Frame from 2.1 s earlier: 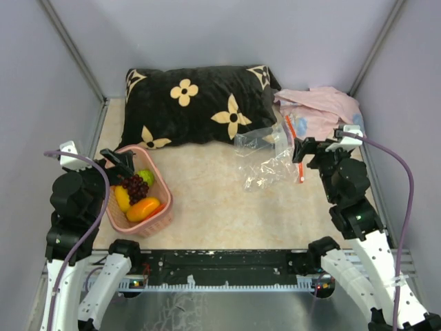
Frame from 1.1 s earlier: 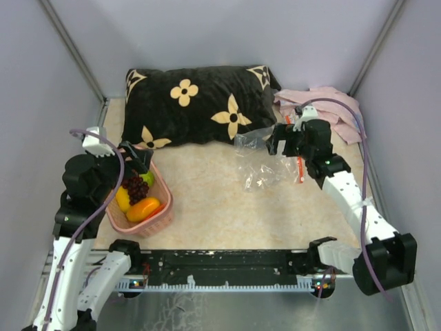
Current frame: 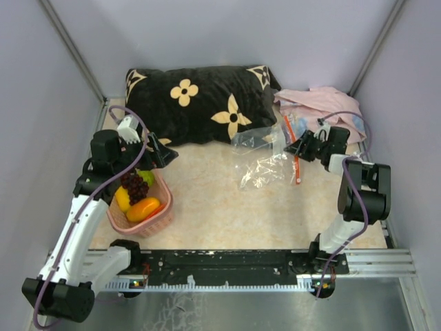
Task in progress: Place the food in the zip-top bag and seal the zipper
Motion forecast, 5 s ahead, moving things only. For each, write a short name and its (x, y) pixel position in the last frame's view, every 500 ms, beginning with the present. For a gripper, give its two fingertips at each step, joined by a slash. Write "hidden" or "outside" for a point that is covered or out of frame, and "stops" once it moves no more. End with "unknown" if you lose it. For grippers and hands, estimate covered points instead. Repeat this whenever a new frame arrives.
clear zip-top bag with orange zipper: (266, 153) (255, 153) (243, 156) (230, 162) (228, 163) (232, 164) (230, 165) (228, 165) (226, 165) (224, 164) (222, 162)
robot's left gripper: (159, 155)/(176, 153) (179, 157)/(194, 156) (196, 156)/(209, 153) (206, 158)/(220, 155) (213, 156)/(221, 154) (206, 159)/(216, 156) (200, 154)/(209, 148) (202, 153)/(212, 146) (205, 151)/(213, 146) (207, 151)/(212, 148) (211, 151)/(212, 151)
robot's right gripper: (285, 149)/(291, 152) (275, 141)/(275, 141) (252, 148)/(252, 148) (232, 152)/(232, 152) (223, 156)/(223, 156) (234, 159)/(235, 159) (229, 162)/(230, 162) (227, 162)/(228, 162) (226, 162)/(226, 162) (225, 162)/(225, 161) (217, 166)/(218, 165)

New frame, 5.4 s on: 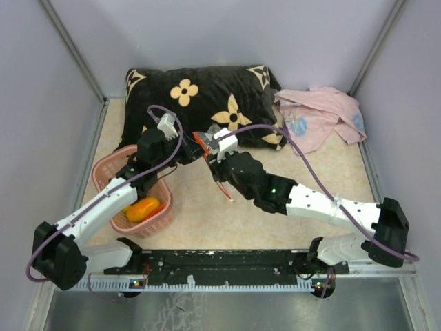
clear zip-top bag with orange zipper: (220, 160) (220, 158) (219, 158) (220, 159) (216, 160) (217, 160) (213, 157) (212, 155) (212, 157) (211, 158) (221, 156)
robot's left gripper: (209, 149)/(209, 149) (207, 151)/(207, 151) (207, 150)/(207, 150) (206, 152)/(206, 152) (201, 157)/(201, 157) (194, 159)/(199, 159) (195, 162)/(204, 158) (200, 159)/(200, 159) (201, 161)/(201, 161) (193, 166)/(193, 166) (189, 167)/(191, 166)
robot's right gripper: (207, 161)/(216, 154) (205, 161)/(216, 154) (205, 162)/(217, 155) (218, 162)/(230, 157) (235, 153)/(236, 153) (233, 150)/(234, 150) (223, 152)/(224, 152) (219, 154)/(221, 154) (215, 149)/(223, 147) (231, 142)/(232, 142) (239, 141)/(240, 141)

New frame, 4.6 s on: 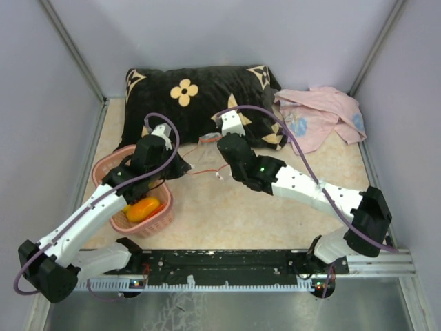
clear zip-top bag with orange zipper: (210, 159) (225, 155) (235, 152) (234, 155) (234, 157) (233, 158) (232, 158) (229, 153) (224, 152) (216, 152) (209, 154)
bunch of dark red grapes: (135, 188) (135, 188) (135, 188) (135, 188) (135, 188) (135, 188) (136, 186) (134, 176) (145, 164) (171, 157) (189, 159)
yellow mango: (123, 198) (123, 198) (123, 198) (123, 198) (123, 198) (123, 197) (124, 196) (127, 193) stops
robot's left gripper: (190, 167)/(190, 167) (187, 168)/(197, 166) (169, 162)/(189, 157) (135, 177)/(158, 166) (119, 188)/(140, 176) (123, 188)/(139, 178) (134, 179)/(136, 177) (131, 168)/(131, 168) (139, 146)/(140, 146) (172, 142)/(172, 142) (194, 143)/(195, 143)
robot's right gripper: (236, 140)/(236, 140) (240, 141)/(241, 141) (247, 139)/(248, 139) (243, 142)/(244, 142) (243, 149)/(243, 149) (242, 150)/(242, 150) (241, 150)/(241, 150) (237, 141)/(237, 141) (230, 141)/(230, 141) (220, 145)/(220, 145) (211, 148)/(211, 148)

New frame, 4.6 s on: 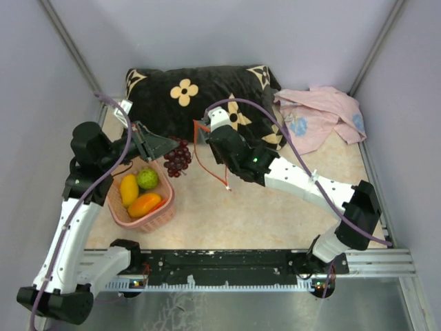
clear zip-top bag with orange zipper: (214, 152) (208, 154) (208, 157) (208, 159) (207, 161) (204, 166) (202, 171) stops
bunch of dark red grapes: (177, 157) (192, 159) (190, 159) (190, 154) (192, 155) (189, 164) (186, 169) (187, 168) (192, 173) (203, 181) (206, 183)
robot's left gripper: (178, 143)/(178, 143) (194, 143)/(194, 143) (190, 147)/(191, 146) (189, 138)/(189, 138) (191, 138)/(192, 138) (185, 149)/(186, 149) (188, 153)/(189, 153) (189, 146)/(190, 146) (186, 155)/(194, 152) (169, 157)/(181, 154) (182, 179)/(182, 179)
robot's right gripper: (218, 145)/(218, 145) (210, 148)/(210, 148) (209, 154)/(209, 154) (207, 157)/(207, 157) (205, 158)/(205, 158) (205, 158)/(205, 158) (202, 161)/(202, 161) (196, 165)/(197, 165) (196, 165)/(196, 165) (200, 160)/(200, 160) (204, 161)/(205, 160)

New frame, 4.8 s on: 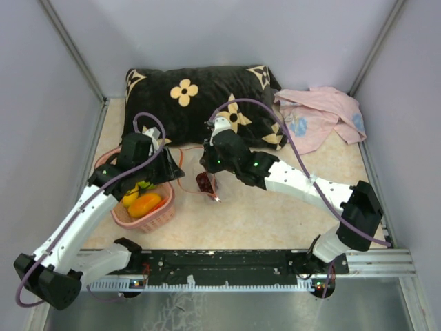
clear zip-top bag with orange zipper: (201, 174) (199, 172) (199, 169) (210, 165) (222, 161) (220, 159) (222, 159) (221, 159) (221, 159) (220, 160) (216, 161)
bunch of dark red grapes: (206, 183) (205, 183) (206, 183) (218, 175) (231, 168) (227, 168) (227, 168) (227, 168) (227, 168) (226, 168) (222, 169)
bumpy green fruit: (147, 179) (147, 179) (147, 179) (147, 179) (147, 179) (147, 179) (147, 179) (146, 176) (147, 175) (148, 175) (147, 168)
robot's left gripper: (175, 176)/(184, 173) (183, 169)/(183, 169) (186, 164)/(186, 164) (189, 153)/(189, 153) (173, 147)/(187, 145) (134, 169)/(153, 160) (132, 182)/(149, 172) (137, 183)/(154, 173) (139, 177)/(155, 168) (138, 180)/(154, 170) (138, 172)/(154, 164)
robot's right gripper: (201, 160)/(201, 160) (209, 154)/(215, 151) (205, 156)/(211, 152) (220, 138)/(220, 138) (227, 136)/(227, 135) (229, 134)/(229, 134) (228, 135)/(228, 135) (226, 137)/(226, 136) (224, 138)/(224, 138) stops

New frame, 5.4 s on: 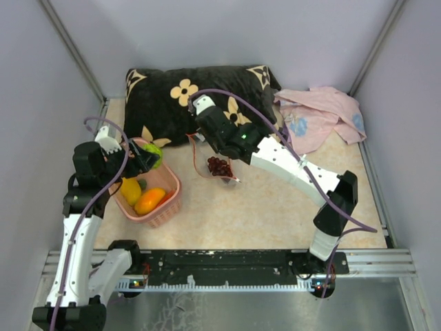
clear zip-top bag with orange zipper: (214, 161) (210, 161) (212, 161) (212, 162) (209, 163) (208, 163) (207, 164) (208, 164) (209, 163) (208, 165) (207, 167)
bunch of dark red grapes: (219, 168) (214, 170) (216, 169) (218, 169) (215, 172) (215, 171) (213, 171) (212, 171) (209, 171) (200, 174) (194, 176)
bumpy green fruit: (151, 156) (168, 146) (197, 150) (196, 148) (198, 148) (206, 161) (217, 176) (219, 182) (216, 185) (213, 183) (213, 181)
robot's left gripper: (142, 160)/(158, 156) (164, 148)/(173, 149) (191, 150)/(202, 153) (189, 150)/(204, 148) (192, 150)/(207, 150) (191, 155)/(208, 154) (179, 149)/(199, 148) (183, 153)/(192, 152) (189, 142)/(189, 142) stops
robot's right gripper: (219, 138)/(219, 137) (214, 139)/(214, 139) (215, 139)/(215, 138) (211, 141)/(211, 141) (210, 140)/(210, 140) (208, 141)/(208, 141) (207, 140)/(207, 140) (209, 143)/(209, 143) (219, 142)/(222, 141) (207, 142)/(216, 136) (206, 140)/(216, 129)

